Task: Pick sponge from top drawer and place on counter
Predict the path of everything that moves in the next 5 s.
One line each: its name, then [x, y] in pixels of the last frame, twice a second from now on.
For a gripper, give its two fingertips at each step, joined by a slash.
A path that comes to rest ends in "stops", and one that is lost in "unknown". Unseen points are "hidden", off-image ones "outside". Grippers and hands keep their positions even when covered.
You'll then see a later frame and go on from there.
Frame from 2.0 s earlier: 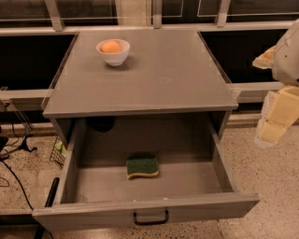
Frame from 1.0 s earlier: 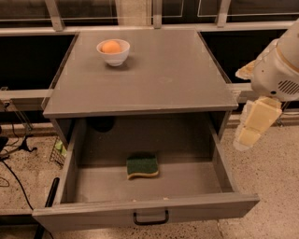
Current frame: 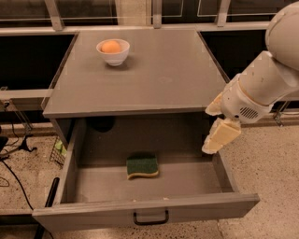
gripper with cream fingers: [206, 151]/[206, 111] [204, 150]/[204, 114] [199, 148]/[199, 117] [187, 155]/[191, 112] [170, 155]/[176, 119] [161, 161]/[166, 127] [153, 168]/[158, 136] [151, 169]/[155, 140] [149, 171]/[152, 143] [147, 173]/[152, 141] [145, 173]/[149, 139]

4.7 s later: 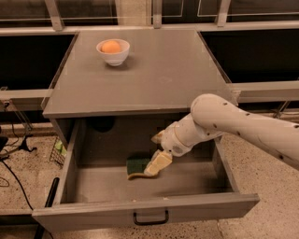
green and yellow sponge: [143, 167] [143, 167] [143, 167] [143, 167] [143, 167] [143, 167] [143, 167] [143, 162] [145, 153] [149, 142] [152, 131]
gripper with cream fingers: [147, 173]/[151, 140] [144, 174]/[148, 140] [143, 176]/[147, 142] [141, 177]/[145, 145] [140, 177]/[143, 149] [140, 176]/[142, 153] [140, 175]/[142, 155] [140, 171]/[142, 151] [143, 162]/[145, 142] [147, 151]/[148, 130] [150, 140]/[152, 118]

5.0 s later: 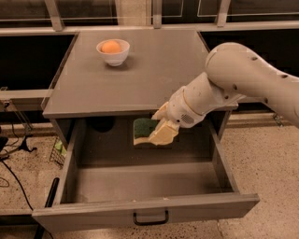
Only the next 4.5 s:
green and yellow sponge: [152, 131] [153, 123] [152, 109] [149, 97] [143, 86] [142, 85] [142, 88] [143, 93] stops
gripper with cream fingers: [150, 140]/[152, 118] [149, 132]/[151, 110] [148, 118]/[150, 98] [145, 104]/[148, 86] [139, 93]/[143, 76] [138, 91]/[142, 75] [138, 94]/[142, 79] [140, 100]/[143, 84] stops

